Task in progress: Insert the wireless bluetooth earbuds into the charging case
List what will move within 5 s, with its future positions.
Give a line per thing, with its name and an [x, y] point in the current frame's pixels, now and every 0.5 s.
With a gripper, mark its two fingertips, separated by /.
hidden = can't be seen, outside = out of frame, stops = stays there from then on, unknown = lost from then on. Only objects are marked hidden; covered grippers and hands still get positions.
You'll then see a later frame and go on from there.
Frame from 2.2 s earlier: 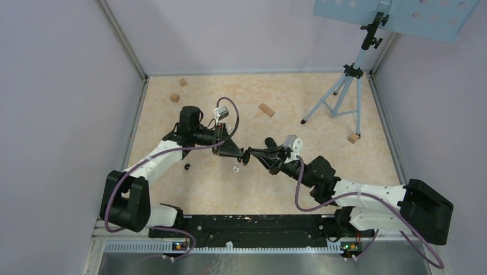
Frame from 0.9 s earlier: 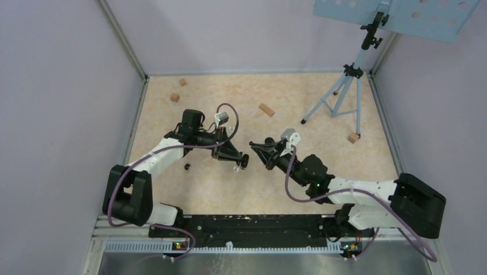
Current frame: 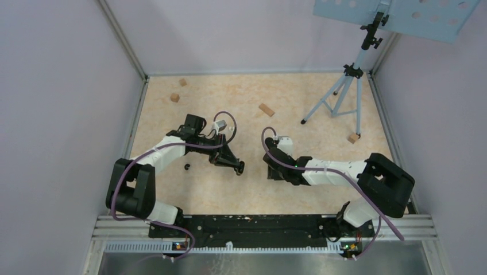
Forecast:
black earbud charging case: [240, 168] [240, 168] [240, 169] [240, 169] [241, 168] [245, 164] [247, 161] stops
black wireless earbud: [271, 176] hidden hidden hidden hidden [251, 144] [247, 145] [246, 147] stops
robot's left gripper: [238, 165]/[239, 163] [238, 166]/[239, 164] [238, 166]/[239, 165] [238, 166]/[239, 165] [239, 164]/[240, 163] [243, 161]/[243, 160] [243, 158]/[244, 156] stops
robot's right gripper: [270, 172]/[278, 172] [268, 170]/[276, 170] [269, 169]/[274, 168] [270, 167]/[273, 167] [266, 151]/[269, 151] [253, 141]/[256, 140] [246, 142]/[248, 141] [245, 146]/[247, 145] stops

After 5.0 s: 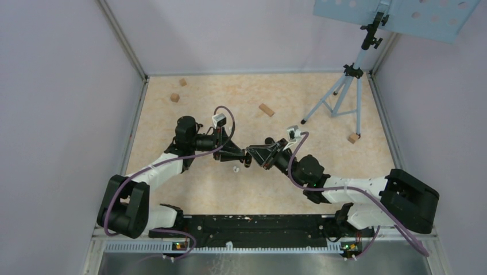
black earbud charging case: [248, 160] [248, 160] [247, 161] [246, 162] [244, 165] [242, 170] stops
robot's left gripper: [244, 155]/[244, 153] [244, 156]/[244, 153] [244, 157]/[244, 155] [244, 157]/[244, 155] [242, 163]/[243, 162] [240, 169]/[241, 168] stops
robot's right gripper: [247, 147]/[249, 146] [248, 148]/[250, 147] [246, 150]/[248, 149] [245, 152]/[256, 147] [258, 146]/[265, 142] [252, 163]/[258, 156] [246, 164]/[250, 159] [243, 162]/[246, 159] stops

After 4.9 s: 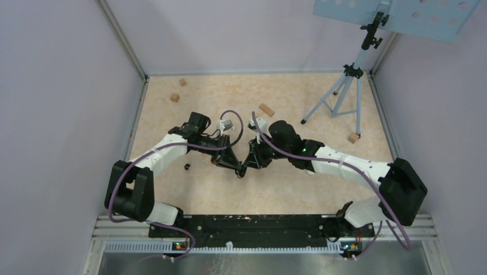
robot's right gripper: [243, 164]/[246, 162] [244, 163]/[246, 162] [244, 162]/[246, 162] [249, 159]/[251, 160] [249, 154]/[251, 155] [247, 156]/[249, 156] [246, 157]/[249, 158] [244, 159]/[250, 160] [249, 151]/[255, 153] [259, 153]/[259, 153] [252, 159]/[252, 159]

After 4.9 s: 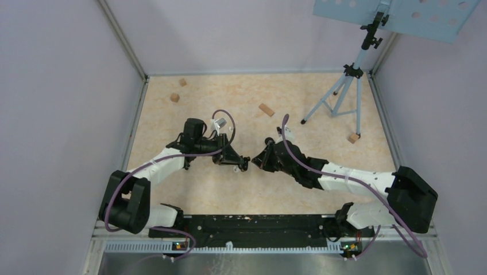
robot's right gripper: [252, 160]/[253, 160] [250, 160]/[250, 160] [248, 162]/[249, 162] [250, 160]/[256, 160] [247, 159]/[252, 158] [247, 158]/[251, 158] [247, 157]/[249, 157] [247, 158]/[247, 158] [246, 159]/[250, 159] [255, 153]/[260, 154] [260, 153]/[264, 154]

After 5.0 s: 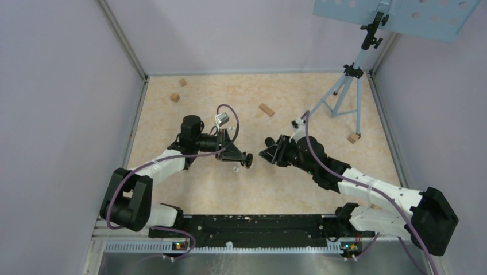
black earbud charging case: [249, 160] [252, 148] [257, 132] stops
black oval charging case: [271, 144] [271, 144] [271, 144] [271, 144] [271, 144] [271, 144] [271, 144] [269, 147] [251, 154] [246, 156] [247, 159]
robot's left gripper: [245, 158]/[246, 157] [249, 150]/[249, 149] [257, 124]/[258, 123] [253, 130]/[255, 128] [238, 115]/[250, 113] [205, 138]/[223, 136] [201, 155]/[219, 150] [207, 155]/[225, 149] [229, 153]/[240, 144] [238, 153]/[245, 146] [243, 152]/[244, 150]
robot's right gripper: [260, 153]/[264, 154] [266, 160]/[272, 161] [288, 154]/[296, 156] [290, 157]/[297, 158] [289, 158]/[297, 159] [277, 155]/[294, 154] [264, 148]/[279, 143] [265, 148]/[272, 145] [248, 157]/[254, 153] [243, 160]/[249, 156] [242, 161]/[248, 157]

